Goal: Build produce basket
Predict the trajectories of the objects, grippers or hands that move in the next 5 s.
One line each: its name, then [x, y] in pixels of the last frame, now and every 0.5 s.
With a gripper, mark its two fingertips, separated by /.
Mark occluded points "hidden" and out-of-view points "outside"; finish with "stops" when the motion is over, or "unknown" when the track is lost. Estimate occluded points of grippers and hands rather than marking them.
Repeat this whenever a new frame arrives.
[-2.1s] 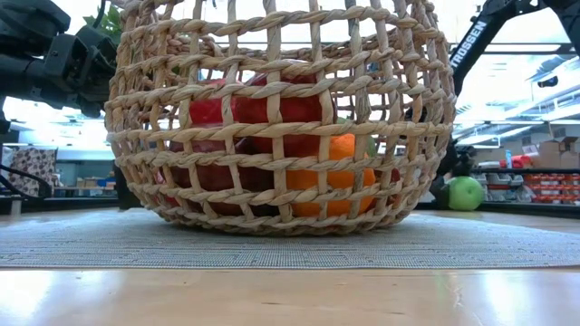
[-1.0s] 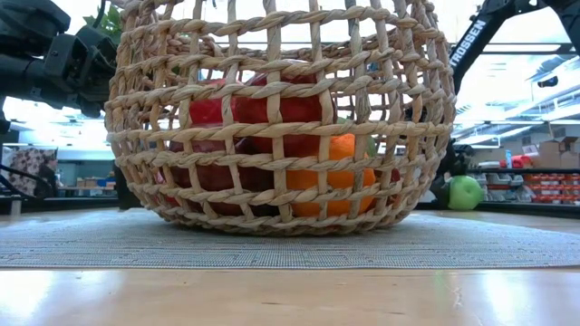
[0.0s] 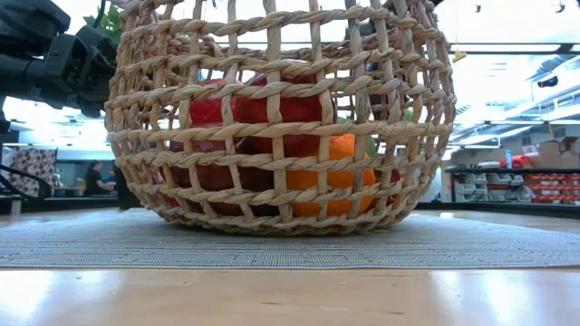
green apple: [399, 116] hidden hidden hidden hidden hidden hidden hidden [312, 49] hidden hidden
robot's right gripper: [380, 137]/[392, 130] outside/[347, 11] outside outside outside outside outside outside [301, 50]/[281, 70] [290, 30]/[276, 50] outside

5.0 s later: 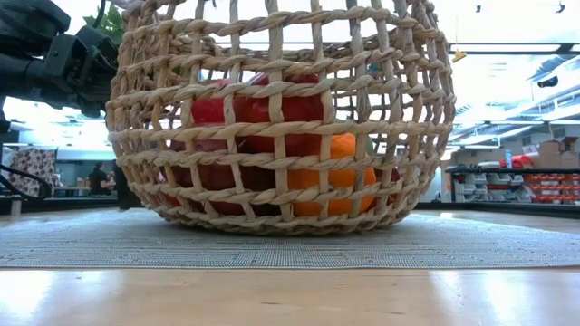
robot's right gripper: outside [344, 47]/[354, 51] [354, 107]/[370, 106] [358, 136]/[366, 141] [358, 139]/[364, 145] [348, 174]/[359, 172] [344, 198]/[354, 195] [351, 202]/[360, 199] [352, 202]/[362, 199] [353, 201]/[359, 200] [348, 165]/[355, 166]

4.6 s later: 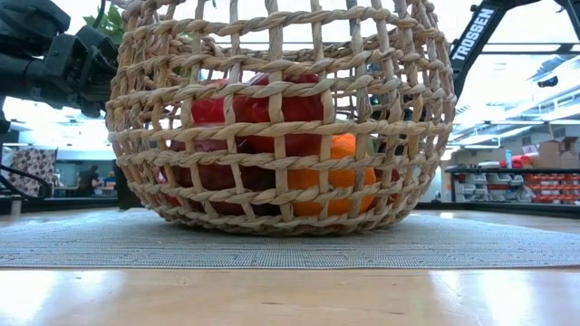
purple-red vegetable: hidden hidden hidden hidden hidden hidden [350, 118] [345, 18] hidden hidden [243, 11]
robot's right gripper: [353, 200]/[359, 199] [347, 153]/[354, 155] [354, 163]/[358, 162] [363, 190]/[364, 191] [370, 212]/[370, 211] [365, 207]/[366, 206] [344, 135]/[345, 140] outside outside outside [242, 33]/[236, 29]

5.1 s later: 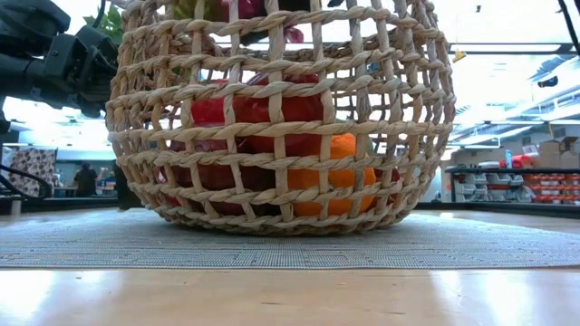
purple-red vegetable: [243, 11] [243, 69] [224, 92] [208, 110] stops
robot's right gripper: [243, 42]/[238, 40] [245, 24]/[241, 34] outside outside [454, 5]/[432, 41] [440, 32]/[425, 65] [455, 24]/[433, 70] stops

